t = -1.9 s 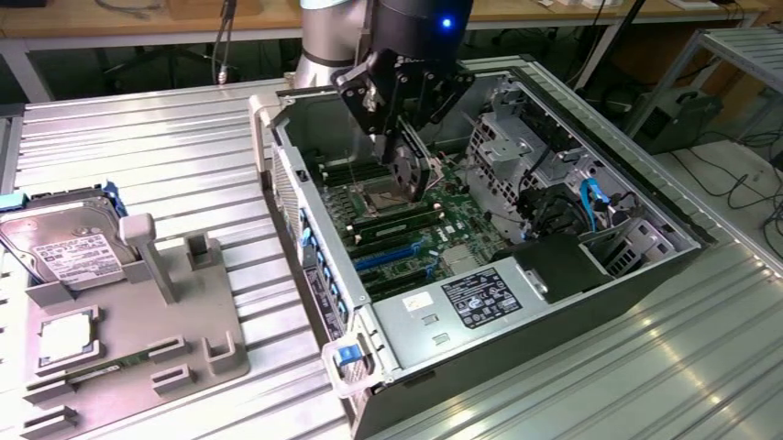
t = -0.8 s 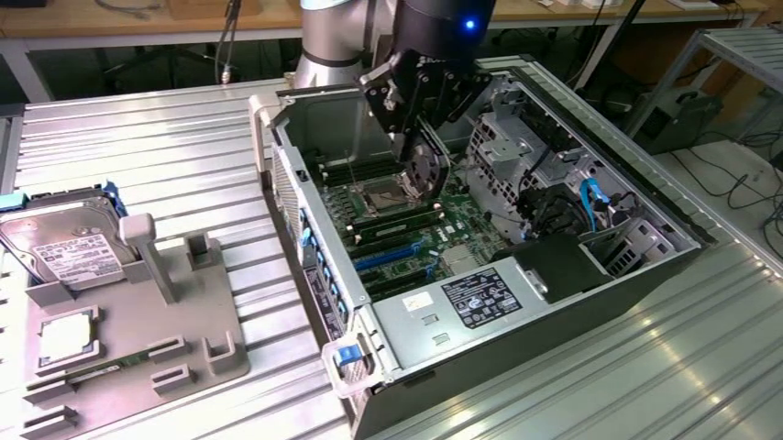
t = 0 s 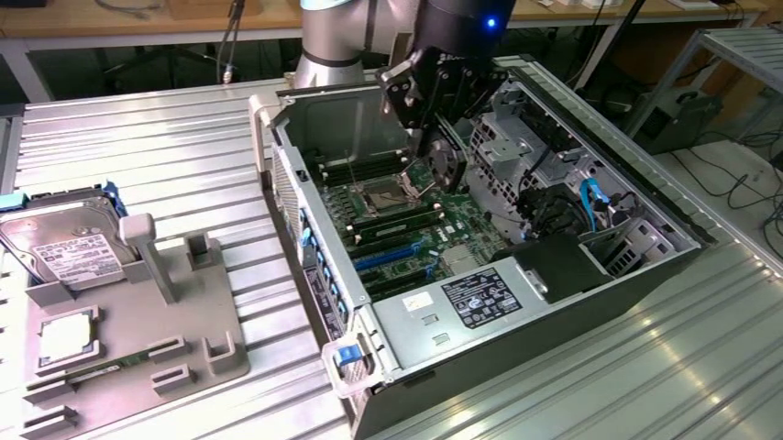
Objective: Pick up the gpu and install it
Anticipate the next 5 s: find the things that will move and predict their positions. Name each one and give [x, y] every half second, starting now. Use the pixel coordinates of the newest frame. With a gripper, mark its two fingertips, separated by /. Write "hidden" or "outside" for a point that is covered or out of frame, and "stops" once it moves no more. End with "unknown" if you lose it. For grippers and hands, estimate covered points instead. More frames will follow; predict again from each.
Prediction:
green graphics card with black fan: [427, 130] [437, 126] [446, 123] [454, 120] stops
gripper: [435, 147]/[420, 150] [445, 145]/[431, 147] [455, 142]/[442, 145] [460, 141]/[447, 144] stops

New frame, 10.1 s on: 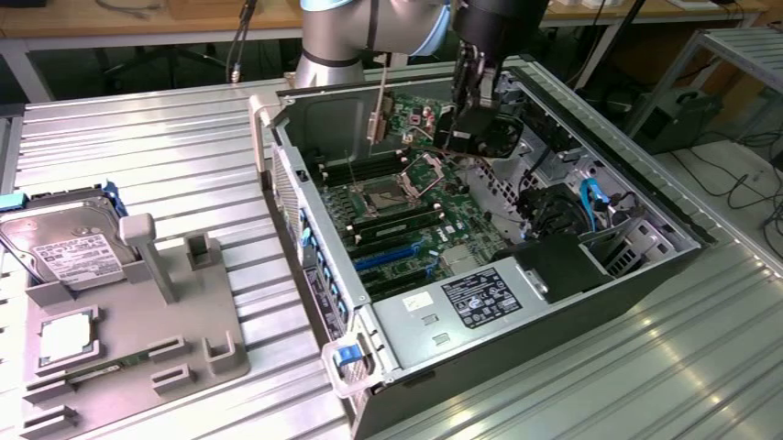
green graphics card with black fan: [448, 126] [448, 126] [447, 127] [447, 128] [447, 128] [446, 130] [444, 133] [443, 136] [442, 139] [439, 142] [434, 145]
gripper: [454, 138]/[454, 148] [453, 138]/[455, 148] [453, 138]/[456, 149] [452, 138]/[456, 149] [452, 138]/[457, 149] [451, 139]/[457, 149] [449, 140]/[456, 151] [447, 144]/[455, 154] [445, 148]/[453, 158] [442, 150]/[450, 160] [440, 155]/[448, 165]

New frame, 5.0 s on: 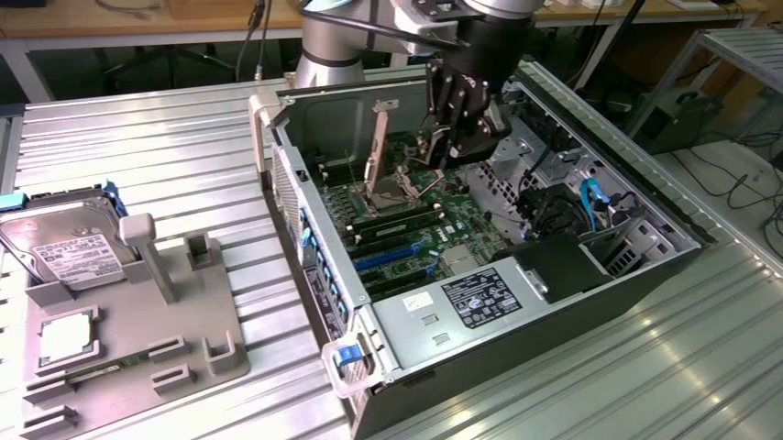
green graphics card with black fan: [434, 145] [429, 152] [425, 158] [422, 163] [420, 169] [417, 174] [411, 180] [409, 186] [406, 192] [404, 199] [403, 204]
gripper: [440, 155]/[448, 165] [434, 162]/[441, 172] [429, 166]/[436, 176] [426, 170]/[433, 180] [425, 173]/[431, 183] [422, 178]/[429, 188] [415, 184]/[421, 194] [415, 191]/[421, 202] [410, 198]/[417, 209] [410, 204]/[416, 214] [411, 211]/[417, 221]

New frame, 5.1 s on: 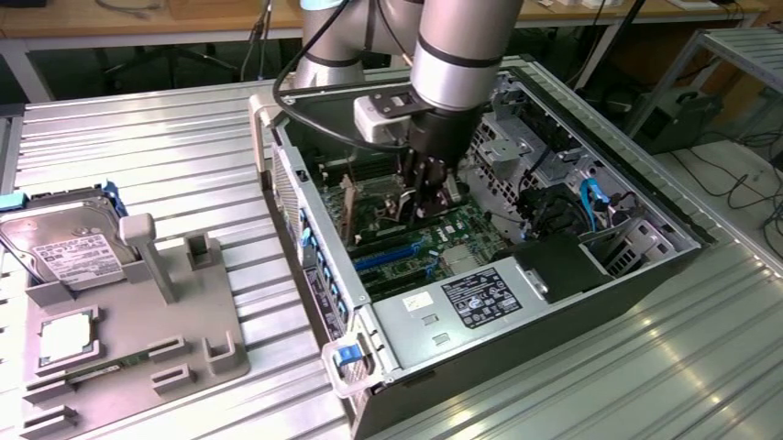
green graphics card with black fan: [403, 205] [400, 210] [397, 214] [397, 216] [396, 218] [395, 220] [392, 223] [390, 225] [388, 227] [385, 229] [383, 231]
gripper: [410, 211]/[416, 222] [406, 216]/[412, 226] [406, 220]/[412, 231] [406, 222]/[412, 232] [406, 224]/[412, 235] [405, 227]/[411, 237] [403, 229]/[409, 240] [401, 232]/[407, 242] [398, 234]/[404, 245] [394, 236]/[400, 247] [392, 240]/[398, 250]

